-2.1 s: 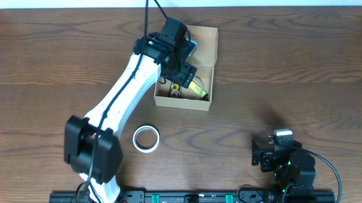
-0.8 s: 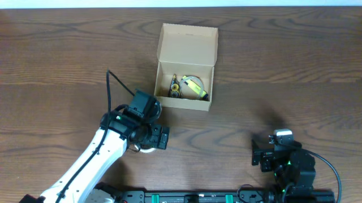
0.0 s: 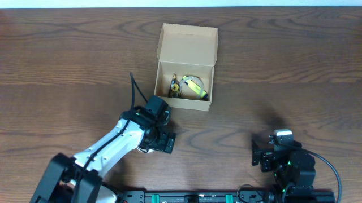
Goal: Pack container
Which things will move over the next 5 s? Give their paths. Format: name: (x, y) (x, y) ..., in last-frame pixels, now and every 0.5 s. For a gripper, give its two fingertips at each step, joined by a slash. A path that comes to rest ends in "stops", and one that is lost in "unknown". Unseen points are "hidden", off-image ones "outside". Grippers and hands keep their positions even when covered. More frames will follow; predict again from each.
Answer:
white tape roll: (147, 138) (148, 140) (157, 115) (166, 91) (176, 72) (178, 80) (178, 87) stops
robot's left gripper: (149, 142)/(172, 148) (159, 145)/(162, 146) (162, 136)/(163, 137) (167, 88)/(168, 89) (182, 74)/(183, 74) (188, 85)/(188, 85) (188, 87)/(194, 91) (180, 76)/(202, 89) (162, 43)/(189, 57) (93, 63)/(128, 68) (77, 101)/(113, 102)

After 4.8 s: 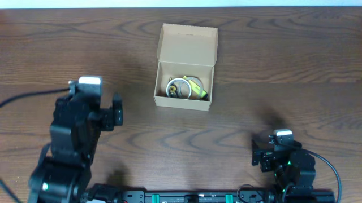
robot's left gripper: (79, 91)/(115, 93) (85, 119)/(117, 118) (90, 136)/(119, 135) (94, 144)/(122, 144) (95, 143)/(122, 145) (95, 143)/(122, 145) (95, 143)/(122, 145) (95, 143)/(122, 145) (95, 143)/(122, 145) (92, 136)/(121, 133) (92, 49)/(123, 47)
robot's right gripper: (253, 141)/(282, 137) (253, 141)/(282, 137) (253, 141)/(282, 137) (253, 141)/(282, 137) (253, 141)/(282, 137) (253, 141)/(282, 137) (253, 141)/(282, 137) (253, 141)/(282, 137) (253, 141)/(282, 137) (256, 122)/(286, 119) (257, 82)/(284, 80)

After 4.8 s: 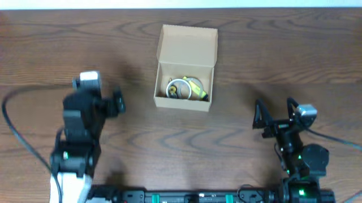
cardboard box with hinged lid: (186, 67) (186, 67) (186, 67) (186, 67) (186, 67) (185, 66) (185, 65) (184, 65) (181, 71) (179, 81) (181, 89)
robot's left gripper: (87, 87)/(118, 85) (107, 57)/(133, 55) (120, 49)/(143, 46) (137, 38)/(146, 36) (139, 41)/(139, 41) (152, 43)/(152, 43) (161, 35)/(161, 35) (159, 27)/(159, 27) (155, 40)/(155, 40) (159, 56)/(160, 56) (150, 64)/(151, 63)
robot's right gripper: (257, 99)/(286, 97) (247, 83)/(271, 83) (238, 53)/(262, 48) (253, 48)/(253, 48) (235, 59)/(235, 59) (220, 50)/(220, 50) (211, 39)/(211, 39) (211, 38)/(211, 38) (204, 40)/(204, 40) (206, 47)/(206, 47) (189, 70)/(189, 70)

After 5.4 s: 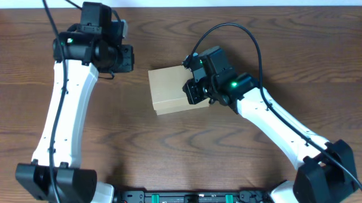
robot's left gripper: (123, 63)/(128, 63) (119, 71)/(119, 71) (97, 73)/(129, 71) (80, 114)/(115, 110) (86, 138)/(116, 130) (88, 155)/(117, 146) (83, 137)/(116, 135) (91, 138)/(120, 136) stops
robot's right gripper: (184, 90)/(184, 90) (179, 93)/(179, 93) (191, 83)/(216, 70) (241, 111)/(271, 99) (245, 130)/(274, 119) (245, 130)/(274, 119) (245, 130)/(274, 119) (245, 130)/(274, 119) (245, 130)/(274, 119) (245, 130)/(274, 120) (254, 138)/(285, 133)

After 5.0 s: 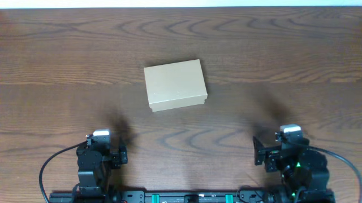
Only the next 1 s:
robot's right gripper: (254, 138)/(285, 133) (251, 142)/(279, 141) (251, 142)/(279, 141)

